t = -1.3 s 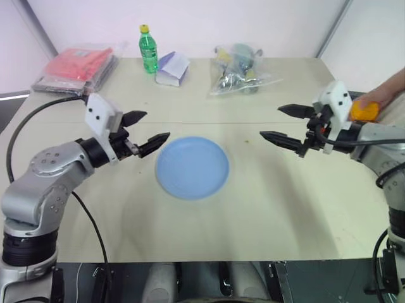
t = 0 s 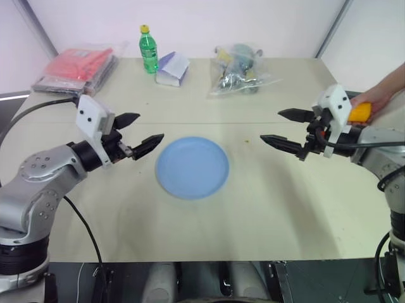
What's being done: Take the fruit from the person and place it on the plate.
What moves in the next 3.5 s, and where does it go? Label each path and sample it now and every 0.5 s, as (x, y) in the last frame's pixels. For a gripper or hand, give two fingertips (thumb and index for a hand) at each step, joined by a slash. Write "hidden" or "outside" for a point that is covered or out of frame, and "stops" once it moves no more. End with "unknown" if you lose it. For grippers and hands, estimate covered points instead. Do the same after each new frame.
orange fruit: (357, 112) (229, 45) (176, 21) (176, 25) (173, 26) (174, 43) (183, 91) (192, 139)
left gripper: (140, 115)/(164, 134) (142, 110)/(167, 130) (141, 66)/(173, 89) (144, 26)/(181, 51) (153, 15)/(188, 36) (164, 35)/(189, 48) (177, 83)/(195, 97) (190, 131)/(200, 146)
right gripper: (278, 113)/(260, 136) (275, 114)/(257, 137) (266, 101)/(248, 123) (262, 92)/(242, 113) (263, 93)/(243, 114) (264, 99)/(243, 122) (263, 114)/(244, 138) (262, 128)/(245, 153)
human hand: (351, 107)/(346, 104) (221, 32)/(217, 53) (165, 7)/(163, 34) (165, 11)/(163, 38) (161, 12)/(161, 39) (186, 27)/(184, 49) (256, 68)/(246, 76) (325, 110)/(307, 103)

